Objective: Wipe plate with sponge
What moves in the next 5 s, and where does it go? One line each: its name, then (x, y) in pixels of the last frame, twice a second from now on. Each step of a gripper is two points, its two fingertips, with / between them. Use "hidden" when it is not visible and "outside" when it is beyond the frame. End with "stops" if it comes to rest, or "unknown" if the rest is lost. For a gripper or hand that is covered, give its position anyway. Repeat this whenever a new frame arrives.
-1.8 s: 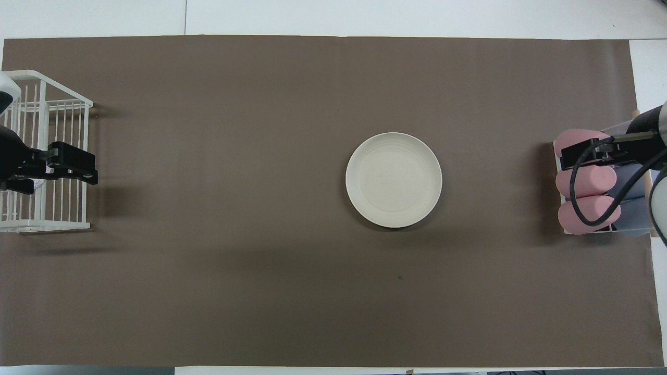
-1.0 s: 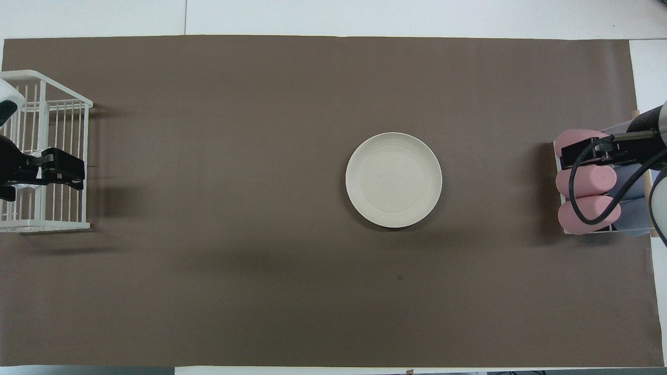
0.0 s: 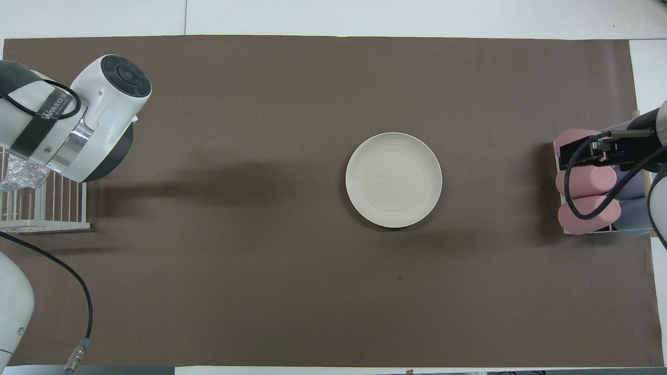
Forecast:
silver mesh sponge: (23, 173) (23, 173) (22, 173) (26, 173) (79, 175) (140, 183) (215, 207) (264, 229) (273, 234) stops
robot's left gripper: (70, 166)/(16, 152) (60, 173)/(6, 160) (42, 173)/(20, 168) (38, 169)/(36, 168) (79, 169)/(76, 169) (123, 168)/(121, 170) (194, 204)/(194, 206) (251, 231)/(251, 232) stops
robot's right gripper: (621, 163)/(563, 163) (614, 169)/(556, 159) (592, 190)/(539, 166) (572, 201)/(526, 165) (526, 215)/(491, 168) (446, 224)/(426, 169) (342, 238)/(339, 178) (289, 263)/(290, 207) (293, 261)/(294, 217) (287, 245)/(288, 224) (286, 236)/(287, 231)

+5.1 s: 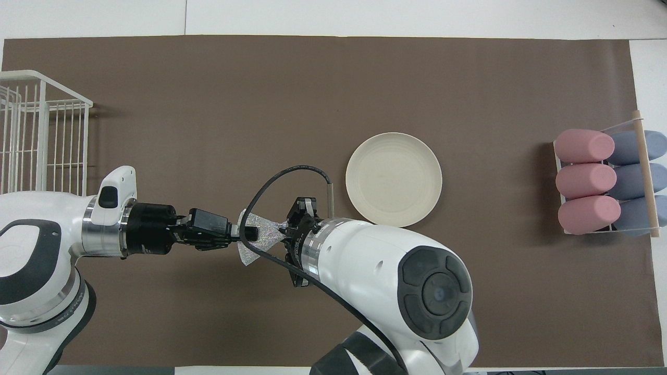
silver mesh sponge: (269, 235) (300, 229) (349, 212) (372, 204) (395, 193) (388, 195) (381, 199) (396, 192) (381, 199) (362, 201) (324, 188)
robot's left gripper: (254, 233)/(254, 234) (246, 235)/(240, 248) (212, 228)/(193, 242) (176, 235)/(145, 244) (159, 241)/(123, 246) (159, 240)/(122, 246) (159, 240)/(122, 246) (159, 238)/(122, 244) (167, 236)/(129, 242) (168, 235)/(130, 242) (177, 229)/(143, 241)
robot's right gripper: (286, 236)/(287, 231) (304, 233)/(303, 229) (364, 197)/(363, 193) (384, 196)/(382, 193) (407, 183)/(406, 180) (408, 183)/(406, 180) (384, 195)/(382, 192) (418, 179)/(417, 176) (388, 192)/(387, 189) (379, 195)/(377, 192) (341, 182)/(340, 178)

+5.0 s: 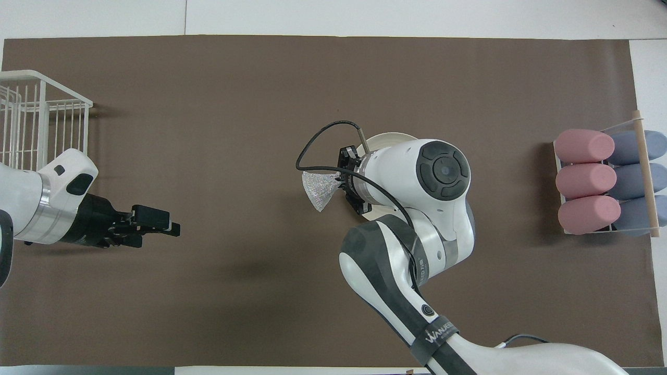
silver mesh sponge: (325, 187) (277, 205) (257, 220) (254, 223) (256, 220) (260, 218) (258, 209) (222, 208) (130, 200) hidden hidden
robot's left gripper: (177, 230)/(142, 241) (198, 208)/(181, 232) (221, 199)/(213, 228) (241, 203)/(231, 230) (253, 203)/(248, 220) (256, 209)/(256, 211) (252, 201)/(252, 203) (209, 199)/(208, 200) (134, 197)/(132, 198) (29, 163)/(25, 164) outside
robot's right gripper: (342, 183)/(340, 179) (297, 199)/(296, 194) (281, 218)/(280, 214) (279, 220)/(279, 215) (281, 218)/(280, 213) (282, 216)/(281, 212) (311, 213)/(303, 190) (403, 191)/(370, 157) (508, 159)/(462, 144) (612, 160)/(559, 163) (612, 157)/(557, 164)

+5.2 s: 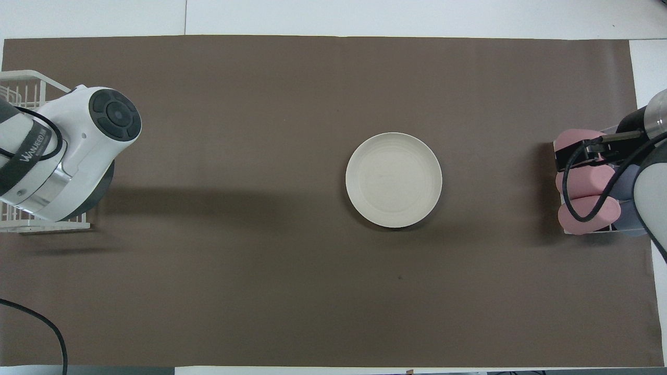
robot's left gripper: (6, 153)/(2, 153) (24, 163)/(21, 164) (26, 161)/(20, 161) (50, 159)/(1, 162) (54, 158)/outside (48, 148)/outside (47, 147)/outside (60, 184)/(1, 205) (79, 202)/(19, 214) (80, 187)/(20, 198) unknown
robot's right gripper: (617, 157)/(561, 165) (632, 172)/(575, 179) (644, 175)/(587, 180) (642, 173)/(585, 179) stops

